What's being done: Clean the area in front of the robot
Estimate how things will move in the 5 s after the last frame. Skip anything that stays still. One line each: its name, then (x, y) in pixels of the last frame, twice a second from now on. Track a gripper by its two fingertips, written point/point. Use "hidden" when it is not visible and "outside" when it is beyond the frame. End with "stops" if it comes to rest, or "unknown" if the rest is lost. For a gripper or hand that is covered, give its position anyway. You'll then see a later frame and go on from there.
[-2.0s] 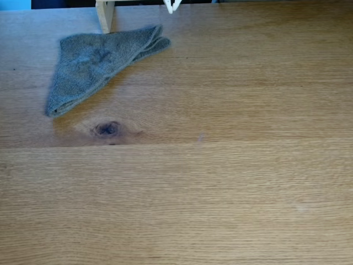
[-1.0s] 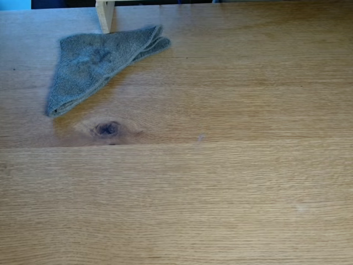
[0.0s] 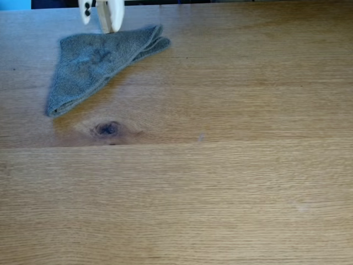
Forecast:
gray folded cloth: (95, 64) (95, 64) (94, 62) (92, 60) (90, 59) (160, 50) (219, 52) (230, 99) (229, 117) (227, 150) (158, 153)
white robot gripper: (86, 24)/(115, 31) (93, 52)/(126, 62) (90, 47)/(115, 55) (87, 43)/(104, 48) (84, 38)/(93, 41) (150, 32)/(158, 32) (205, 39)/(213, 35) (219, 94)/(228, 90) (219, 116)/(228, 110) (218, 149)/(227, 142) (143, 155)/(153, 151)

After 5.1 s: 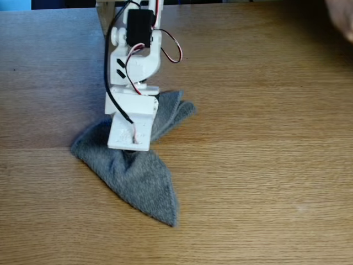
gray folded cloth: (140, 151) (224, 119) (229, 146) (200, 152) (161, 145) (162, 132) (133, 88) (103, 44) (93, 44) (84, 62) (83, 67)
white robot gripper: (125, 155)/(135, 151) (211, 103)/(220, 99) (217, 138)/(226, 133) (186, 151)/(196, 146) (146, 147)/(155, 144) (148, 132)/(158, 130) (120, 81)/(129, 81) (93, 30)/(101, 32) (77, 35)/(86, 40) (75, 46)/(90, 58) (82, 47)/(103, 54)

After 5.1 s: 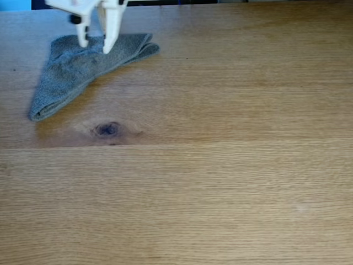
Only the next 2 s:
white robot gripper: (84, 47)/(106, 53) (146, 21)/(152, 19) outside outside (173, 13)/(176, 10)

